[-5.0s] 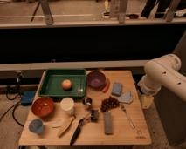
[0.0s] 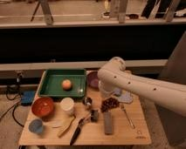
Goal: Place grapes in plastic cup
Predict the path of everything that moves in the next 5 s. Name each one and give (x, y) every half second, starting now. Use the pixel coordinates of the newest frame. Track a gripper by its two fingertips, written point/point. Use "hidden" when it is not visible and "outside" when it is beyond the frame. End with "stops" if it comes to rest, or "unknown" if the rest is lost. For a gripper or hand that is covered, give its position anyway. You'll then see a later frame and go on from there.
bunch of dark red grapes: (110, 104) (110, 104) (110, 104) (109, 104) (109, 104) (109, 105) (109, 105) (109, 105) (108, 104) (107, 101) (104, 99)
robot's right gripper: (103, 99)/(102, 98) (98, 97)/(97, 96) (94, 96)/(92, 94) (105, 103)/(96, 92) (114, 110)/(103, 94) (114, 110)/(101, 96) (111, 111)/(99, 99) (108, 108)/(104, 104) (109, 104)/(107, 101) (107, 100)/(104, 98) (105, 96)/(103, 94)

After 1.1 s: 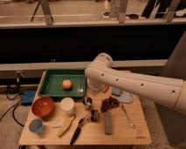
bunch of dark red grapes: (110, 104) (109, 104) (109, 105) (109, 105) (109, 105) (109, 105) (108, 103) (106, 101) (104, 98) (100, 95) (92, 96)
robot's right gripper: (94, 97)/(91, 93) (107, 105)/(98, 92) (114, 110)/(103, 95) (113, 110)/(101, 96) (111, 110)/(101, 100) (107, 107)/(104, 104) (108, 104)/(106, 101) (107, 99)/(104, 96) (104, 95)/(102, 93) (101, 92)/(98, 90) (95, 92)/(92, 89)

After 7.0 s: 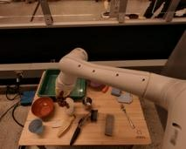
bunch of dark red grapes: (62, 101) (56, 103) (50, 106) (45, 109) (42, 112) (38, 114) (32, 119) (28, 126) (28, 126) (32, 125) (35, 124)
robot's right gripper: (62, 98)/(58, 97) (55, 100)/(50, 99) (48, 104)/(44, 103) (43, 107)/(39, 107) (41, 110)/(36, 110) (38, 111)/(33, 111) (30, 118)/(26, 121) (26, 126)/(22, 130) (27, 126)/(23, 129) (30, 124)/(26, 128) (34, 124)/(31, 127)

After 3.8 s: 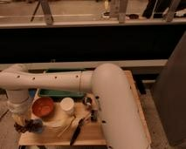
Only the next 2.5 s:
bunch of dark red grapes: (27, 127) (30, 126) (34, 125) (36, 125) (35, 124) (39, 125)
blue plastic cup: (37, 126) (37, 126) (37, 126) (37, 126) (37, 126) (41, 127)
robot's right gripper: (26, 126)/(22, 130) (28, 125)/(24, 129) (33, 124)/(29, 127) (35, 124)/(31, 128) (37, 119)/(22, 134) (40, 116)/(19, 136)

